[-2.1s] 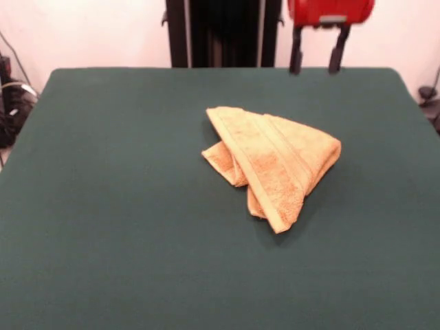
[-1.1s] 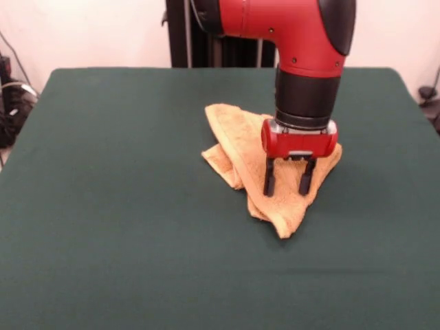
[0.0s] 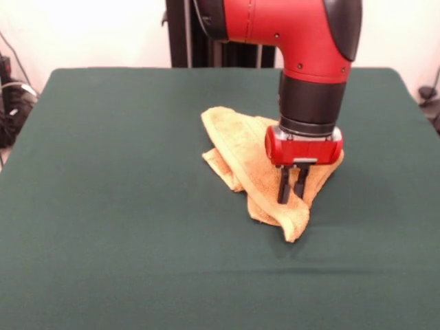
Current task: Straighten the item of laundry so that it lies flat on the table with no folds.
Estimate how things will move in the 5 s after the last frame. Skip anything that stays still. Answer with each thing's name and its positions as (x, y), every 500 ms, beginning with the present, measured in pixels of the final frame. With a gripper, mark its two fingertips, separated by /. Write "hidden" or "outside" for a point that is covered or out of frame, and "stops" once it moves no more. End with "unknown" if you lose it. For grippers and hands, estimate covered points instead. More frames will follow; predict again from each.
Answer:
orange towel: (273, 167) (272, 165) (267, 152) (228, 132) (198, 139) (171, 137) (167, 136) (158, 174) (147, 240) (144, 253) (144, 253)
red robot gripper with black fingers: (283, 203)/(298, 199) (281, 195)/(296, 191) (262, 134)/(280, 133) (210, 94)/(228, 94) (162, 96)/(183, 98) (148, 77)/(171, 80) (147, 56)/(174, 60) (140, 36)/(186, 44) (132, 19)/(206, 28) (186, 39)/(263, 47) (248, 105)/(316, 108)

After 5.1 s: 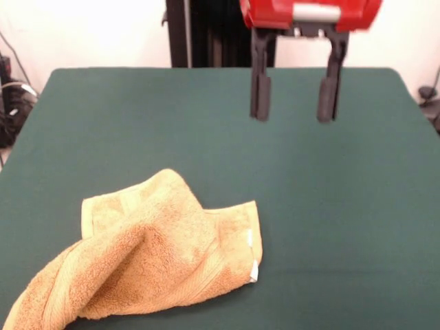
red robot gripper with black fingers: (260, 120)/(326, 122) (249, 184)/(303, 184) (225, 217)/(274, 216) (214, 225)/(261, 225) (230, 227)/(249, 227) (242, 228)/(256, 228) (243, 230)/(272, 230) (241, 233)/(288, 232) (246, 238)/(291, 237) (245, 241)/(288, 239) (242, 243)/(284, 241)

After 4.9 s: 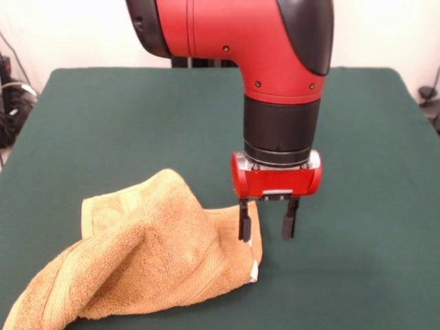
orange towel: (144, 253) (144, 253) (144, 253) (145, 254) (145, 255) (149, 252) (197, 231) (324, 169) (362, 140) (337, 129) (280, 126)
red robot gripper with black fingers: (245, 241)/(287, 239) (230, 248)/(271, 247) (228, 252)/(268, 250) (231, 252)/(266, 251) (244, 254)/(257, 253) (253, 236)/(267, 235) (298, 156)/(313, 155) (382, 28)/(399, 27) (399, 0)/(415, 0) (355, 0)/(370, 0) (269, 4)/(283, 6)

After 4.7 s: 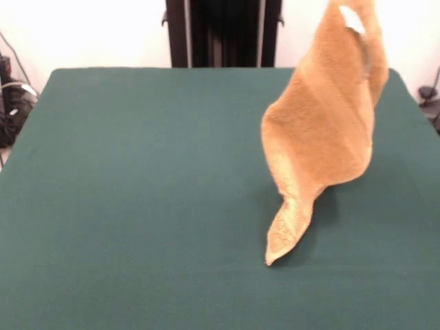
orange towel: (323, 123) (251, 129) (186, 134) (156, 138) (163, 139) (151, 129) (96, 124) (60, 121) (92, 130) (113, 177) (166, 201)
red robot gripper with black fingers: (331, 0)/(346, 0) (227, 6)/(241, 9) (145, 9)/(159, 14) (121, 10)/(137, 14) (139, 15)/(156, 20) (110, 0)/(127, 0) (53, 0)/(72, 0) (18, 0)/(38, 0) (67, 0)/(85, 0) (138, 40)/(155, 41) (237, 70)/(254, 71)

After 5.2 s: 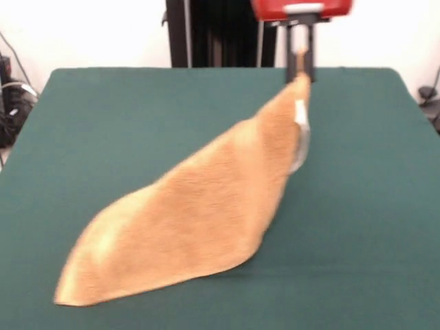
orange towel: (198, 208) (270, 188) (277, 178) (277, 205) (274, 210) stops
red robot gripper with black fingers: (292, 82)/(309, 82) (344, 38)/(362, 36) (334, 19)/(356, 17) (298, 19)/(353, 18) (296, 22)/(350, 22) (285, 56)/(341, 57) (262, 134)/(319, 142) (247, 199)/(302, 210) (250, 218)/(303, 230) (297, 204)/(350, 214) (336, 208)/(389, 217)

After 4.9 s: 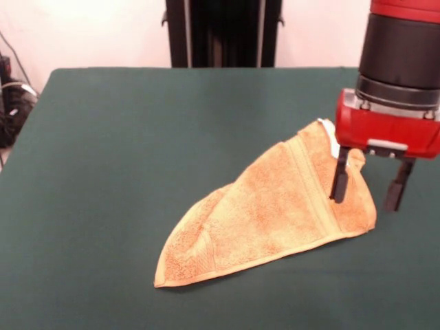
red robot gripper with black fingers: (336, 202)/(390, 211) (335, 230)/(385, 240) (325, 250)/(370, 259) (324, 252)/(368, 261) (347, 244)/(393, 255) (359, 238)/(405, 249) (351, 222)/(396, 234) (360, 211)/(405, 222) (360, 220)/(406, 231) (357, 225)/(403, 236) (349, 229)/(392, 240)

